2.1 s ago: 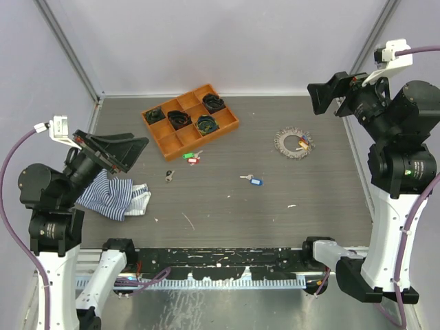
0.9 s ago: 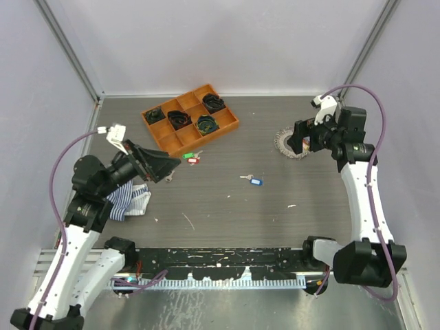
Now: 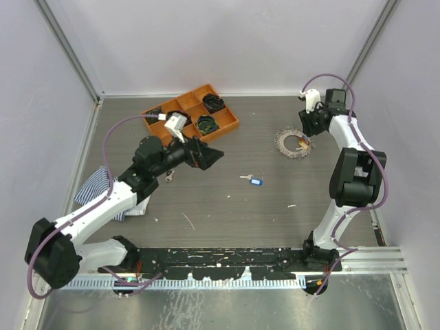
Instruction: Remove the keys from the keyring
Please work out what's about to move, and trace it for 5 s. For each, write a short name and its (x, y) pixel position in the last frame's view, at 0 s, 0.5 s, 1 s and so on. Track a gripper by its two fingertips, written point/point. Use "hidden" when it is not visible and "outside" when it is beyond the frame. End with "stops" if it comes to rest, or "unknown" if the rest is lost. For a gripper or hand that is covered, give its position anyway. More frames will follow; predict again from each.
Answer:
large metal keyring: (294, 143) (294, 143) (294, 143) (294, 143) (291, 144) (278, 157) (280, 165) stops
key with yellow tag: (302, 145) (303, 146) (303, 147) (303, 147) (298, 148) (281, 166) (278, 173) (277, 174) stops
key with red tag: (305, 142) (305, 142) (305, 142) (305, 143) (301, 145) (284, 169) (275, 187) stops
key with dark blue tag: (305, 139) hidden hidden hidden hidden hidden (283, 177) stops
robot's left gripper: (207, 144)/(223, 152) (235, 142)/(253, 155) (238, 144)/(256, 159) (238, 145)/(257, 160) (238, 145)/(257, 160) (231, 151)/(250, 165) (217, 165)/(232, 177) (222, 173)/(236, 182) (226, 173)/(239, 181) stops
robot's right gripper: (304, 133)/(311, 129) (303, 138)/(307, 136) (300, 140)/(303, 138) (302, 141)/(304, 140) (298, 141)/(298, 141) (282, 164)/(283, 163) (278, 165)/(285, 159) (278, 171)/(283, 169) (278, 174)/(282, 172) (278, 177)/(280, 176) (277, 179)/(280, 178)

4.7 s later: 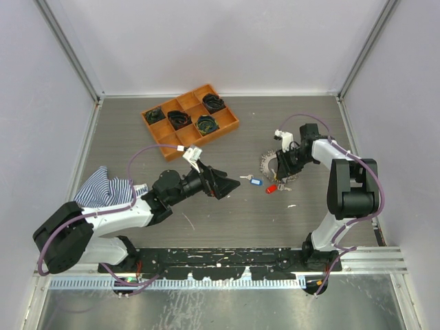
large metal keyring: (279, 166) (278, 166) (278, 164) (277, 162) (274, 165) (268, 178) (262, 175) (260, 172) (261, 175) (258, 174) (255, 172)
key with yellow tag: (275, 176) (275, 176) (274, 171) (273, 165) (273, 165) (269, 172) (264, 171) (257, 171) (258, 172) (256, 171) (255, 170)
key with red tag: (274, 188) (274, 188) (274, 184) (274, 179) (273, 171) (271, 171) (268, 171) (266, 171) (264, 172) (261, 170) (260, 170)
key with dark blue tag: (283, 179) (283, 179) hidden hidden hidden (267, 163) (264, 162) (263, 164) (261, 164) (259, 162) (256, 160)
robot's left gripper: (227, 174)/(239, 181) (227, 174)/(239, 181) (226, 174)/(238, 181) (224, 172)/(235, 177) (230, 175)/(242, 172) (244, 159)/(255, 183) (242, 170)/(256, 196) (230, 163)/(243, 175) (237, 162)/(245, 177) (243, 168)/(252, 188) (243, 167)/(253, 183)
robot's right gripper: (277, 178)/(280, 176) (277, 180)/(279, 178) (277, 181)/(279, 179) (277, 176)/(277, 176) (275, 164)/(275, 164) (272, 159)/(272, 159) (268, 160)/(268, 160) (267, 161)/(267, 161) (265, 162)/(265, 162) (262, 160)/(262, 160) (259, 159)/(259, 159)

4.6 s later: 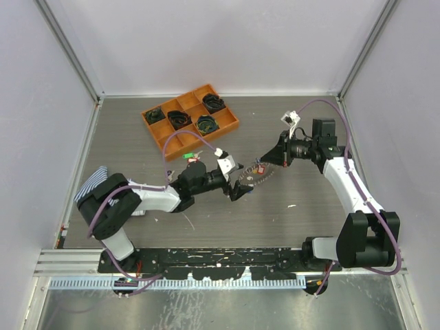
large metal keyring: (257, 174) (254, 172) (251, 170) (248, 166) (246, 163) (229, 173) (216, 189) (210, 211) (195, 206) (204, 209) (221, 198)
key with yellow tag: (255, 171) (254, 169) (254, 168) (254, 163) (255, 158) (240, 167) hidden hidden hidden hidden hidden
key with red tag: (261, 170) (260, 170) (259, 170) (260, 166) (261, 162) (250, 169) hidden hidden hidden hidden hidden
key with dark blue tag: (258, 161) (255, 159) (251, 157) (257, 155) (264, 153) hidden hidden hidden hidden (221, 204) (223, 190)
robot's left gripper: (243, 167)/(253, 187) (243, 168)/(252, 181) (251, 173)/(252, 174) (246, 174)/(247, 176) (236, 169)/(237, 171) (223, 178)/(224, 180) (215, 191)/(217, 192) (209, 209)/(210, 210) (192, 207)/(194, 209) (202, 210)/(203, 212) (221, 198)/(222, 197)
robot's right gripper: (261, 159)/(261, 159) (259, 159)/(259, 159) (259, 159)/(259, 159) (260, 161)/(263, 157) (269, 160)/(272, 152) (258, 182)/(259, 163) (256, 190)/(256, 171) (243, 202)/(240, 183) (240, 209)/(235, 190) (243, 206)/(238, 187) (246, 205)/(242, 182)

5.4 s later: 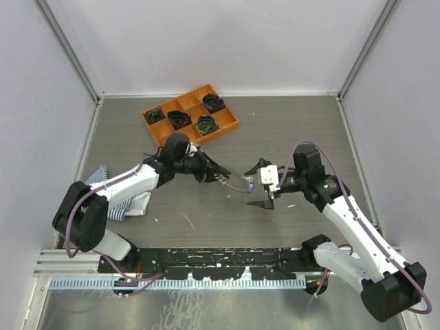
large metal keyring: (232, 179) (228, 169) (229, 165) (228, 166) (241, 160) (241, 163) stops
key with yellow tag: hidden hidden hidden hidden (232, 163) (227, 173) (223, 180) (224, 180) (224, 176) (222, 173) (221, 171)
key with dark blue tag: hidden hidden hidden hidden (238, 162) hidden hidden hidden (232, 178) stops
robot's left gripper: (229, 176)/(230, 174) (225, 164)/(225, 161) (229, 164)/(229, 161) (226, 168)/(227, 157) (203, 179)/(207, 178) (202, 179)/(210, 195) (212, 176)/(221, 191) (224, 172)/(233, 186) (223, 169)/(229, 177) (221, 169)/(225, 174) (220, 170)/(221, 171)
robot's right gripper: (247, 202)/(244, 175) (239, 186)/(242, 161) (234, 174)/(236, 163) (237, 170)/(237, 168) (249, 163)/(250, 161) (247, 163)/(247, 160) (251, 169)/(251, 166) stops

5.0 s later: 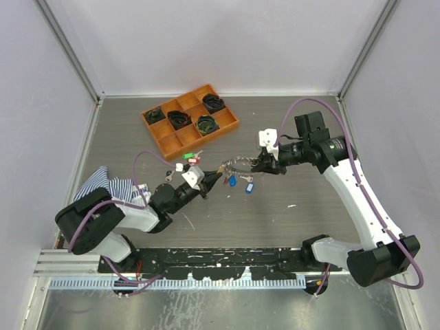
large metal keyring: (241, 166) (241, 166) (241, 166) (241, 167) (241, 168) (241, 168) (240, 169) (240, 170) (239, 169) (237, 172) (233, 184)
key with yellow tag: (221, 171) (219, 171) (221, 171) (222, 171) (222, 172) (224, 173) (226, 175) (226, 176) (221, 175) (221, 176) (227, 178)
key with red tag: (226, 179) (228, 181) (230, 181) (229, 181) (229, 181) (229, 182) (230, 184) (229, 185) (227, 183) (226, 183) (224, 189)
robot's left gripper: (220, 171)/(221, 171) (219, 171)/(220, 172) (221, 171)/(222, 171) (223, 170)/(223, 171) (223, 168)/(226, 172) (223, 167)/(228, 173) (224, 168)/(231, 178) (226, 166)/(232, 174) (227, 172)/(227, 173) (224, 180)/(224, 181) (230, 187)/(230, 187)
robot's right gripper: (252, 169)/(251, 166) (252, 169)/(251, 166) (252, 169)/(251, 167) (251, 170)/(251, 167) (251, 170)/(251, 167) (251, 170)/(251, 167) (251, 171)/(250, 168) (250, 172)/(250, 169) (251, 171)/(250, 168) (246, 169)/(246, 167) (241, 174)/(242, 169)

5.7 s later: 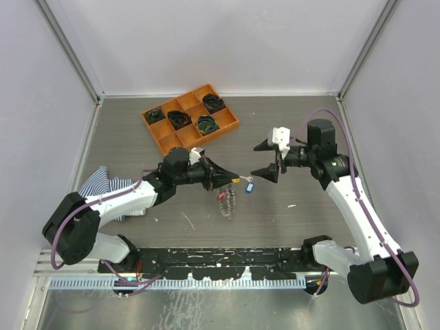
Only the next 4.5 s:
large metal keyring: (228, 200) (238, 166) (242, 156) (249, 163) (250, 161) (242, 166) (234, 180) (241, 173) (244, 169) (241, 180)
key with yellow tag: (235, 180) (239, 169) (245, 160) (245, 160) (245, 160) (244, 159) (245, 157) (245, 155) (247, 158) (247, 169)
key with red tag: (221, 196) (241, 178) (249, 171) (243, 172) (245, 172) hidden (242, 168) hidden hidden hidden
key with dark blue tag: (227, 192) hidden hidden hidden hidden hidden (239, 170) hidden hidden hidden
robot's left gripper: (238, 178)/(238, 177) (240, 163)/(240, 162) (247, 157)/(247, 156) (247, 157)/(247, 156) (247, 157)/(247, 156) (247, 156)/(247, 155) (248, 159)/(247, 153) (242, 167)/(239, 153) (207, 163)/(207, 163) (205, 156)/(215, 175)
robot's right gripper: (251, 171)/(254, 149) (255, 168)/(254, 154) (248, 165)/(247, 154) (246, 162)/(246, 155) (245, 164)/(244, 157) (244, 159)/(244, 158) (245, 156)/(245, 156) (248, 155)/(248, 155) (251, 157)/(251, 157) (249, 168)/(249, 168)

